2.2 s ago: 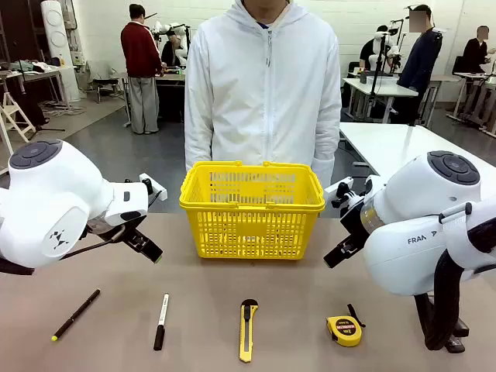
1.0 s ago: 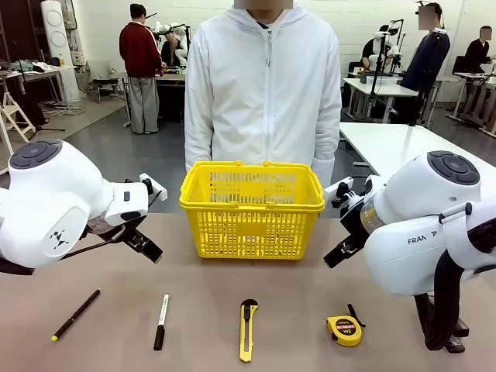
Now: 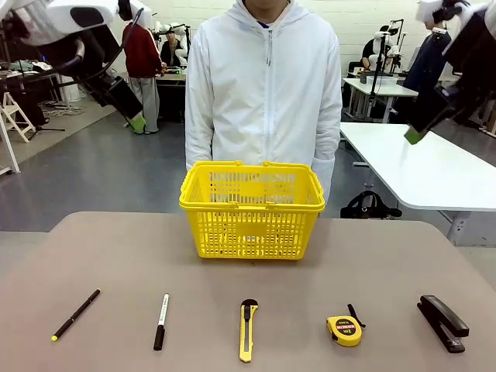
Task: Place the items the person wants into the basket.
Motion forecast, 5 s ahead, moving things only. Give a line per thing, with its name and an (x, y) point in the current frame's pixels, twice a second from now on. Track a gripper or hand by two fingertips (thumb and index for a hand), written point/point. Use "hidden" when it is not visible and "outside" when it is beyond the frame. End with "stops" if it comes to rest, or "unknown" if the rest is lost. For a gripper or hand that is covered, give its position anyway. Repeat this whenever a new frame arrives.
hand on the right: outside outside outside (316, 203)/(321, 212) (356, 223)/(377, 239) (386, 240)/(419, 260) (385, 241)/(418, 261) (384, 241)/(417, 261) stops
robot's left gripper: (139, 127)/(110, 105) (140, 137)/(114, 118) (41, 118)/(40, 118) outside outside stops
robot's right gripper: (455, 121)/(412, 138) (451, 136)/(413, 152) outside outside outside outside outside outside/(460, 243) (487, 275)/(450, 277) (476, 295)/(441, 298) (470, 306)/(436, 310)

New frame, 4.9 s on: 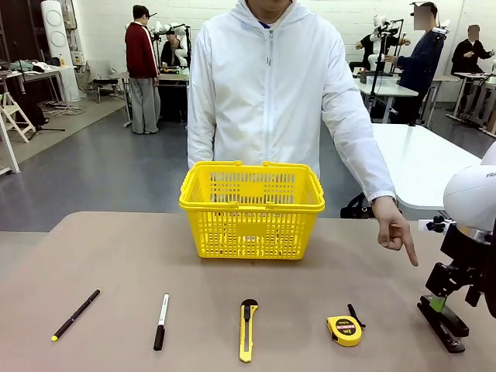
black stapler: (443, 323) (443, 323) (443, 323) (444, 323) (444, 324) (444, 324) (447, 302) (459, 198) (393, 155) (332, 168) (272, 180)
hand on the right: (384, 245)/(416, 265) (382, 245)/(414, 265) (381, 245)/(413, 265) (381, 245)/(413, 266) (381, 246)/(413, 267) (378, 244)/(408, 263) (367, 229)/(393, 246) outside outside outside outside
robot's right gripper: (471, 304)/(436, 307) (469, 313)/(435, 317) (471, 318)/(437, 321) (476, 324)/(441, 327) (464, 335)/(454, 336) (459, 336)/(459, 336) (462, 330)/(454, 331) (489, 214)/(479, 216) (359, 150)/(354, 152) (302, 173)/(299, 175) (275, 185)/(273, 189)

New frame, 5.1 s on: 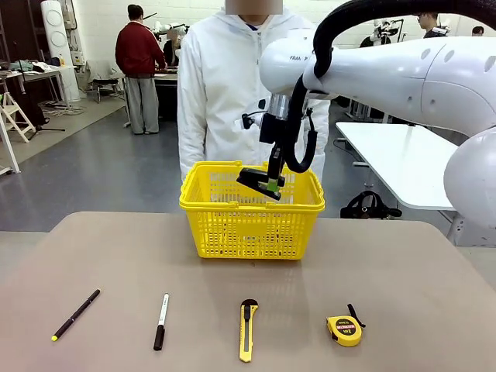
black stapler: (260, 183) (257, 206) (265, 235) (270, 233) stops
hand on the right: outside outside outside outside outside outside outside outside outside (314, 217)/(318, 226) (320, 225)/(329, 240)
robot's right gripper: (274, 188)/(272, 191) (270, 211)/(268, 215) (271, 212)/(268, 220) (274, 202)/(269, 214) (321, 108)/(311, 118) outside outside outside outside outside outside

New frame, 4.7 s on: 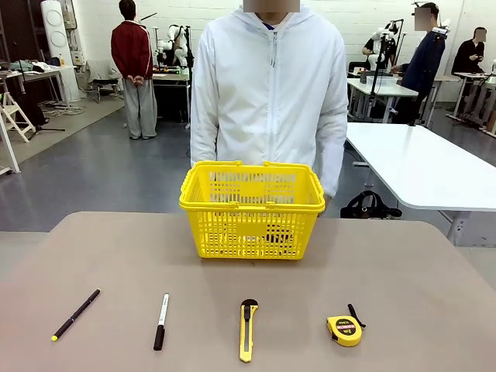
hand on the right: (314, 217)/(318, 226) (324, 230)/(337, 249) (330, 238)/(348, 262) (328, 237)/(345, 262) (327, 236)/(343, 261) (327, 237)/(342, 262) stops
robot's right gripper: outside outside outside outside (424, 199)/(401, 214) (405, 228)/(379, 243) (407, 226)/(381, 241) (390, 261)/(355, 274) (368, 292)/(333, 305) (360, 309)/(325, 319) (359, 317)/(325, 327)

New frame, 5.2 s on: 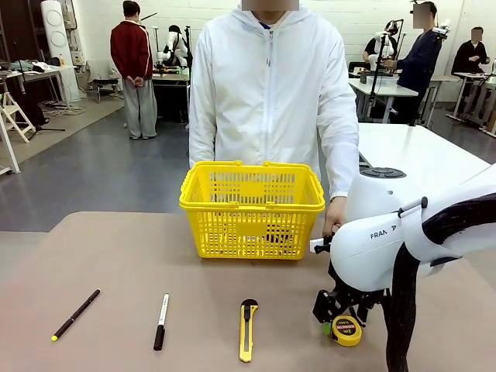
yellow tape measure: (345, 330) (345, 330) (349, 321) (353, 312) (368, 236) (319, 170) (281, 178) (264, 197) (258, 225) (240, 236) (237, 237)
hand on the right: (325, 240)/(340, 265) (326, 240)/(340, 265) (332, 229)/(346, 251) (337, 217)/(351, 236) outside outside outside outside outside outside outside
robot's right gripper: (361, 320)/(326, 330) (353, 329)/(338, 334) (349, 331)/(343, 333) (364, 308)/(339, 316) (386, 226)/(359, 236) (329, 166)/(311, 178) (281, 173)/(269, 183) (270, 189)/(261, 198) (272, 196)/(260, 208) (273, 193)/(260, 206) (282, 183)/(267, 196)

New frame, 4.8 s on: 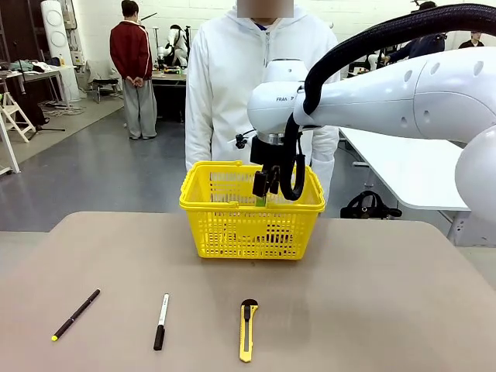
hand on the left: outside outside outside outside outside outside outside (152, 210)/(122, 226) (149, 224)/(118, 240) (148, 228)/(117, 245) (148, 229)/(117, 246)
robot's left gripper: outside outside outside outside outside outside outside outside outside (6, 119)/outside (67, 226)/(50, 207)
robot's right gripper: (274, 193)/(261, 206) (331, 157)/(312, 171) outside/(485, 184) outside outside outside outside stops

